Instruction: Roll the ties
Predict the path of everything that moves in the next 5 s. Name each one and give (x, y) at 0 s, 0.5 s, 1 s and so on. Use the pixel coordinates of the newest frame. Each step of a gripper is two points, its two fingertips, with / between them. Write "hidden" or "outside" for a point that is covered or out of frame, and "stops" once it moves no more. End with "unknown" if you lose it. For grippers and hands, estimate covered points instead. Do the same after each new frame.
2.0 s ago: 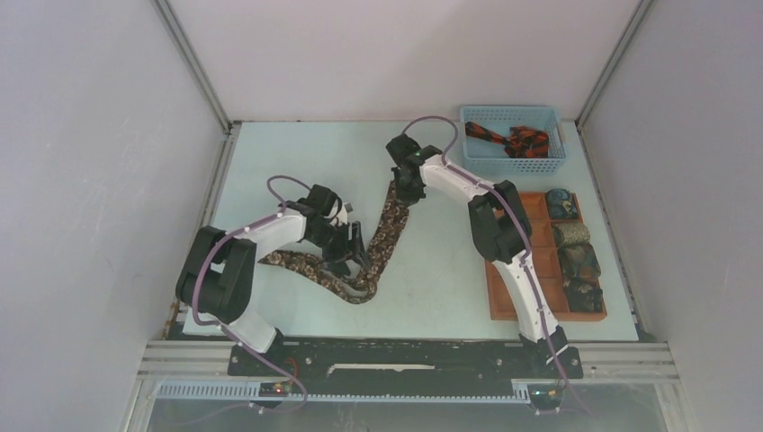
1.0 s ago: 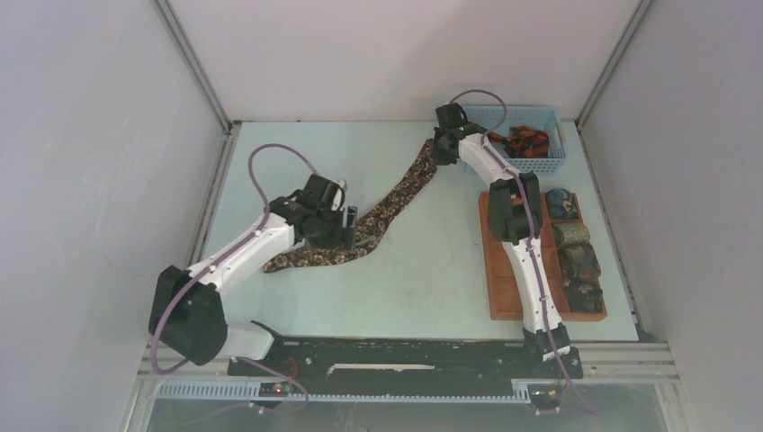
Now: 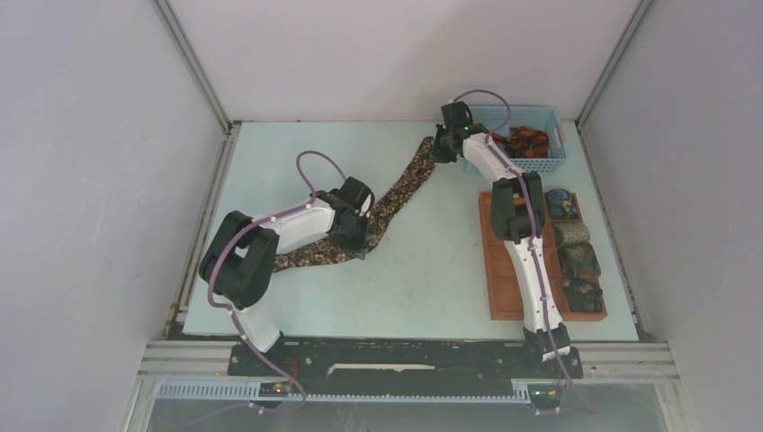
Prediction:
robot's left gripper: (363, 257)/(364, 257) (357, 261)/(357, 261) (342, 257)/(360, 258) (358, 231)/(376, 232) (370, 245)/(370, 245) (358, 249)/(358, 249) (343, 239)/(343, 239) (324, 233)/(341, 234) (321, 201)/(340, 202) (337, 168)/(356, 168) (354, 190)/(370, 190)

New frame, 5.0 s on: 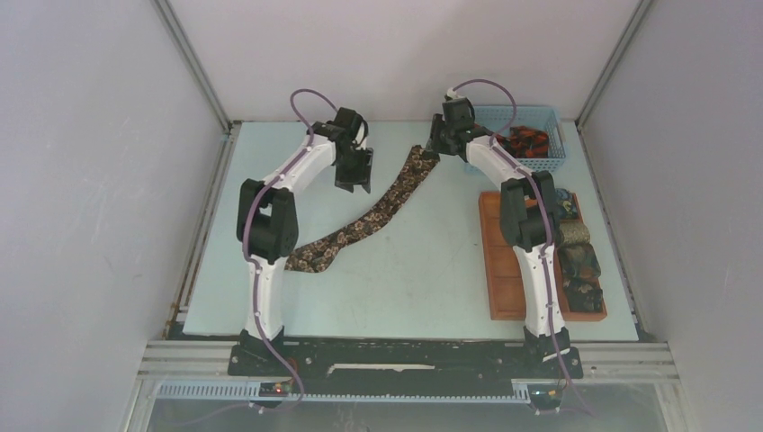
robot's left gripper: (355, 191)/(370, 191) (363, 211)/(373, 211) (377, 203)/(386, 204) (369, 220)/(377, 221) (367, 227)/(374, 227) (367, 234)/(374, 235) (358, 214)/(365, 212) (329, 217)/(346, 212) (278, 259)/(290, 249) stops
robot's right gripper: (429, 146)/(438, 148) (428, 147)/(437, 149) (417, 140)/(428, 142) (398, 148)/(421, 149) (413, 160)/(432, 161) (414, 165)/(432, 166) (425, 180)/(443, 182) (415, 185)/(432, 187) (388, 184)/(399, 186) (396, 186)/(396, 186) (396, 176)/(401, 178)

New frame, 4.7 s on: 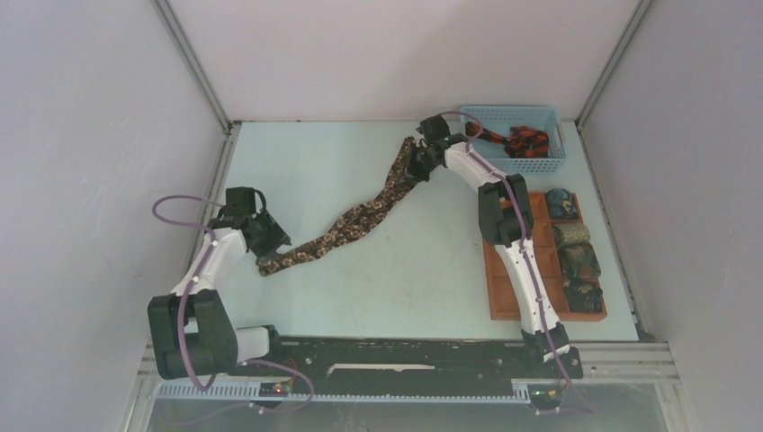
brown floral tie: (360, 215) (360, 215) (360, 215) (360, 216) (359, 217) (356, 220) (358, 218) (366, 212) (378, 204) stops
robot's left gripper: (278, 253)/(289, 243) (275, 255)/(286, 245) (273, 259)/(285, 249) (275, 261)/(287, 250) (274, 260)/(287, 250) (274, 261)/(286, 251) (272, 261)/(284, 251) (275, 266)/(286, 255) (282, 279)/(292, 267) (291, 267)/(299, 255) (305, 264)/(311, 257)
robot's right gripper: (397, 184)/(397, 184) (402, 178)/(414, 183) (399, 184)/(412, 187) (406, 184)/(406, 184) (400, 191)/(416, 189) (400, 193)/(408, 192) (403, 192)/(403, 192) (420, 179)/(420, 179) (429, 164)/(429, 164) (417, 163)/(421, 163) (433, 195)/(437, 194)

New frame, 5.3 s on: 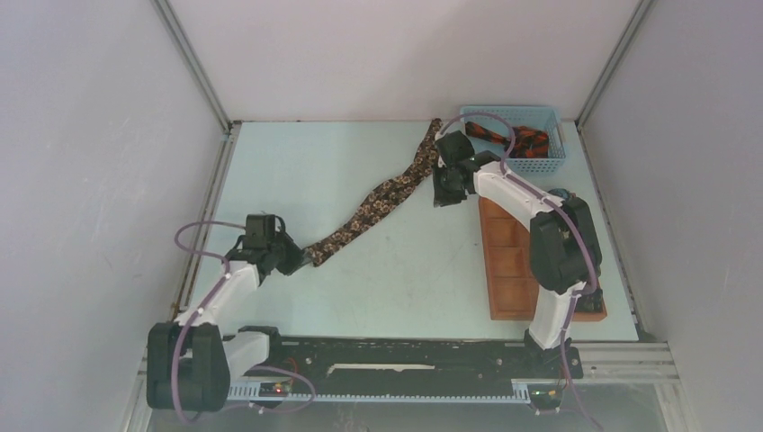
brown floral tie: (384, 197) (380, 201) (378, 206) (378, 206) (378, 206) (378, 206) (379, 207) (383, 211) (385, 217) stops
robot's left gripper: (311, 258)/(311, 258) (303, 263)/(303, 263) (303, 280)/(303, 280) stops
robot's right gripper: (436, 204)/(439, 204) (427, 205)/(431, 205) (392, 203)/(400, 202) (364, 184)/(388, 189) (351, 198)/(380, 205) (363, 201)/(374, 203) (369, 202)/(369, 202) (378, 206)/(378, 206) (388, 212)/(388, 212) (392, 205)/(392, 205) (387, 225)/(391, 225)

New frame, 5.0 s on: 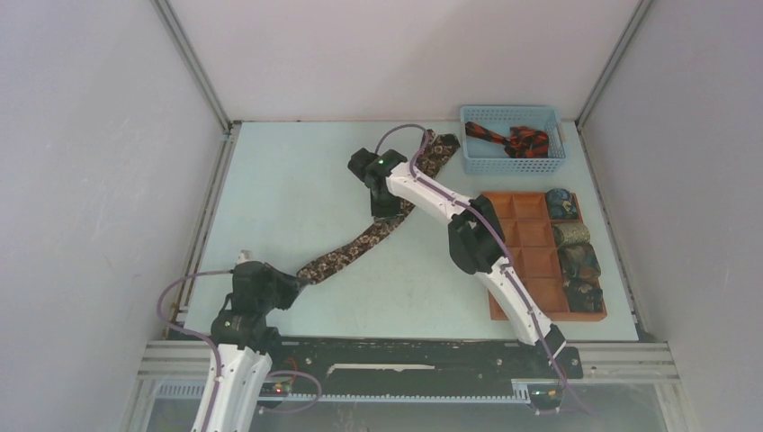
robot's left gripper: (307, 280)/(307, 280) (290, 281)/(290, 281) (283, 281)/(283, 281) (282, 282)/(282, 282) (280, 283)/(280, 283) (276, 290)/(285, 271) (256, 268)/(263, 256) (275, 270)/(280, 264) (285, 270)/(291, 265) (294, 275)/(300, 269) (268, 284)/(281, 261)
robot's right gripper: (387, 225)/(391, 225) (379, 212)/(388, 212) (391, 171)/(393, 172) (405, 174)/(405, 174) (430, 168)/(430, 168) (396, 170)/(396, 170) (364, 245)/(364, 245) (347, 268)/(347, 268) (340, 259)/(340, 259) (340, 253)/(340, 253) (349, 253)/(349, 253)

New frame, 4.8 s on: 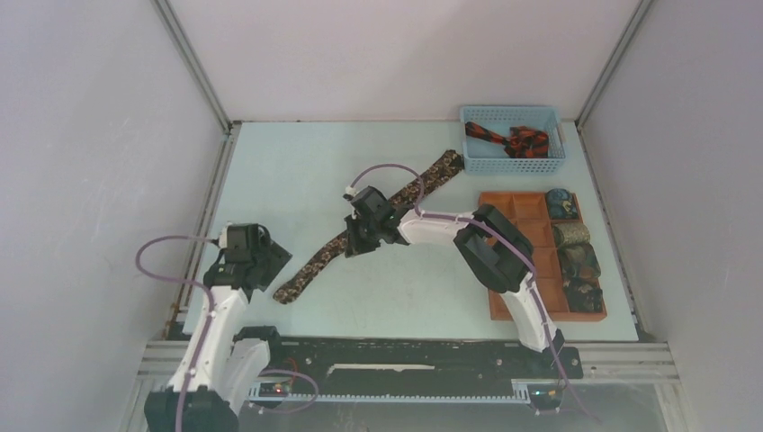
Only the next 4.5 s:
robot's left gripper: (275, 274)/(288, 256) (270, 309)/(276, 282) (276, 309)/(279, 291) (276, 294)/(276, 293) (262, 275)/(262, 275) (266, 278)/(266, 278) (268, 273)/(268, 273) (272, 276)/(272, 276) (280, 278)/(280, 278) (277, 272)/(277, 272)
robot's right gripper: (347, 255)/(347, 255) (352, 253)/(352, 253) (356, 255)/(356, 255) (356, 255)/(356, 255) (312, 240)/(312, 240) (289, 270)/(289, 270) (282, 269)/(282, 269) (280, 284)/(280, 284) (299, 270)/(299, 270) (301, 266)/(301, 266)

